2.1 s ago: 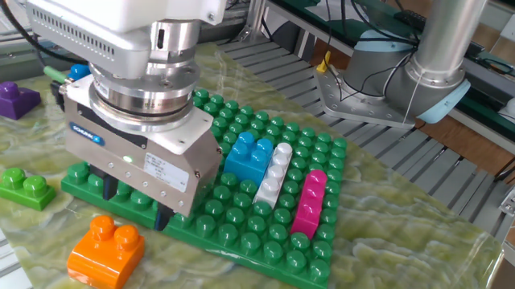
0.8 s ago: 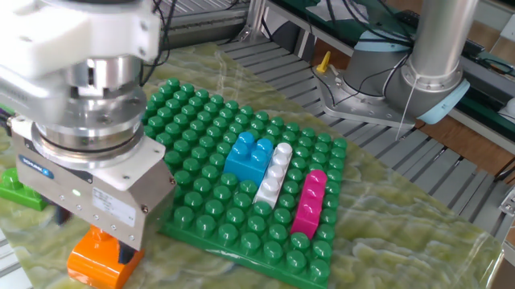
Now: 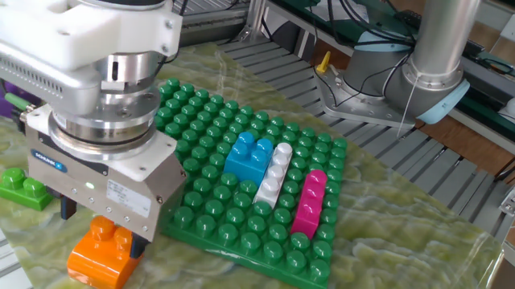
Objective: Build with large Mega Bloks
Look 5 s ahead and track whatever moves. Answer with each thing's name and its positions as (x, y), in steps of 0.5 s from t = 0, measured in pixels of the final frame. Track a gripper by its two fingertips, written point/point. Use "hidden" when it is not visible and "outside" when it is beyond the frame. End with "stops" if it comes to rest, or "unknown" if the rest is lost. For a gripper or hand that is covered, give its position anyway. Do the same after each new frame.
gripper: (130, 255)/(65, 220) (136, 246)/(71, 213) (132, 222)/(74, 195) (86, 199)/(34, 178) (68, 198)/(17, 178) (69, 203)/(23, 181) (51, 201)/(6, 181) (42, 199)/outside (38, 205)/outside (35, 202)/outside (39, 201)/outside

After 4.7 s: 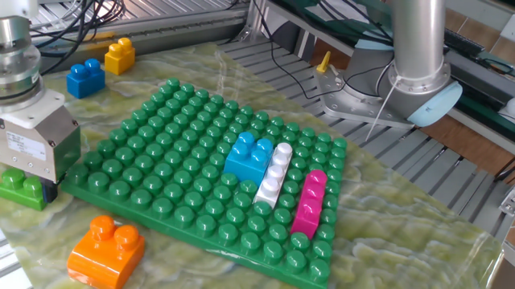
light green two-stud block: (25, 189) (25, 189) (25, 189) (24, 189) (25, 184) (26, 179) (36, 170) (82, 150) (105, 142) (107, 143) (116, 137)
gripper: (37, 201)/outside (40, 203)/outside (39, 206)/outside (38, 207)/outside (28, 200)/(10, 193) (25, 195)/(11, 189) (31, 183)/(16, 176) (87, 157)/(71, 151) (121, 149)/(105, 143) (113, 154)/(97, 147) (109, 150)/(93, 143)

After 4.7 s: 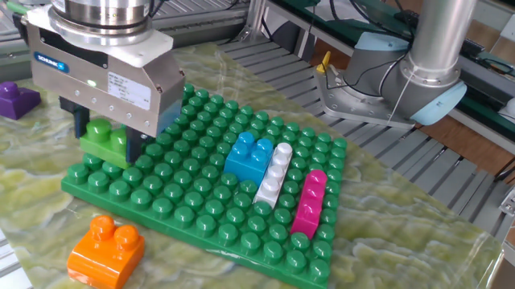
light green two-stud block: (108, 144) (121, 132) (135, 120) (145, 120) (153, 120) (163, 119) (186, 117) (215, 115) (235, 120) (250, 129) (252, 134)
gripper: (111, 154)/(95, 147) (111, 149)/(95, 141) (130, 129)/(116, 121) (145, 130)/(131, 123) (152, 130)/(138, 123) (158, 129)/(145, 123) (179, 128)/(167, 122) (211, 123)/(199, 117) (235, 127)/(226, 123) (253, 134)/(249, 133) (243, 142)/(238, 141)

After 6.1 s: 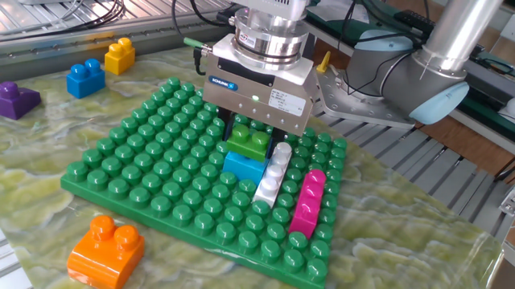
gripper: (245, 150)/(241, 149) (246, 154)/(242, 152) (246, 153)/(242, 152) (247, 153)/(243, 152) (252, 153)/(246, 151) (264, 156)/(238, 148) (256, 156)/(230, 147) (249, 157)/(223, 147) (248, 162)/(223, 151) (261, 160)/(222, 145) (259, 156)/(220, 142)

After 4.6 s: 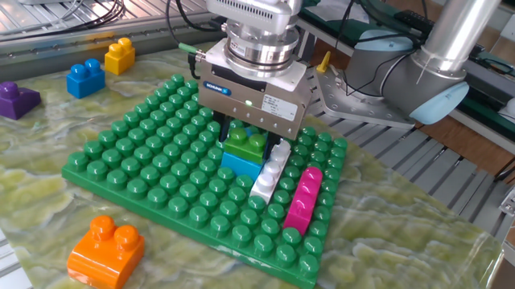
gripper: (260, 158)/(221, 143) (261, 157)/(221, 142) (267, 158)/(227, 143) (257, 151)/(227, 139) (255, 149)/(229, 138) (248, 145)/(236, 139) (250, 149)/(237, 143) (246, 155)/(234, 149) (263, 159)/(216, 140) (266, 154)/(213, 133) (258, 147)/(218, 128)

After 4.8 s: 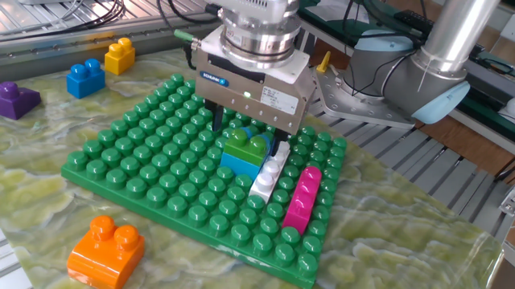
gripper: (260, 150)/(220, 134) (256, 145)/(216, 124) (243, 141)/(212, 125) (212, 144)/(208, 142) (193, 160)/(188, 157) (186, 169)/(181, 167) (188, 163)/(183, 161) (184, 163)/(180, 160) (167, 190)/(162, 188) (170, 236)/(165, 233) (194, 264)/(189, 260)

